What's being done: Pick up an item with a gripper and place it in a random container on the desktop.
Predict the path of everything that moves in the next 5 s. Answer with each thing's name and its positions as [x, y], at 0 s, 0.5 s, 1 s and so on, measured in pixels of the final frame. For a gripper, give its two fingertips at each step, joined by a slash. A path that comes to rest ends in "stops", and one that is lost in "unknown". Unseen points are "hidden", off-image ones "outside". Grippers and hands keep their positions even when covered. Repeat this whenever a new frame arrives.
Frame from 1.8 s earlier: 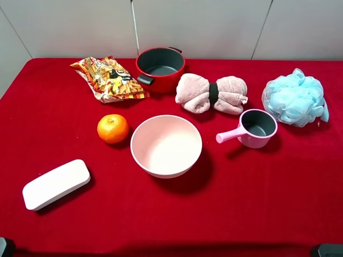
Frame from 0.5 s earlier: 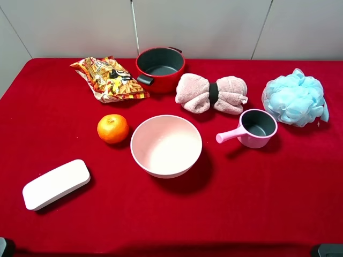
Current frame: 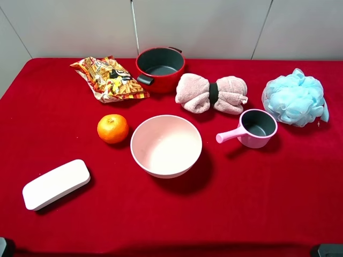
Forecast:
light blue bath pouf: [295, 99] [295, 99] [295, 99] [295, 99] [294, 100] [294, 101] [294, 102] [296, 99] [301, 88] [305, 72] [282, 62]
black robot gripper: outside outside [297, 69]/[342, 72] [284, 82]/[328, 85] [275, 100]/[318, 102] [277, 103]/[311, 101] [278, 107]/[305, 100] [280, 102]/[307, 96] [285, 91]/[312, 86] [287, 75]/[317, 70] [264, 65]/[295, 60]

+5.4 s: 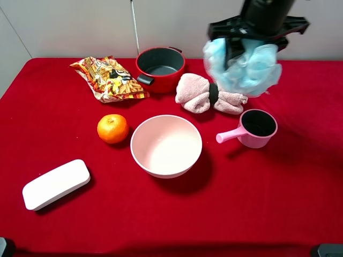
light blue bath pouf: [242, 65] [204, 82] [179, 100] [175, 125] [174, 134] [174, 140] [167, 143] stops
black robot gripper: [226, 69]/[258, 62] [189, 89]/[220, 78] [165, 108]/[194, 95] [162, 135]/[189, 121] [160, 145]/[193, 128] [155, 148]/[198, 128] [151, 131]/[197, 112] [158, 88]/[204, 66] [208, 55]/[255, 33] [265, 50]/[316, 29] [316, 85]/[341, 66]

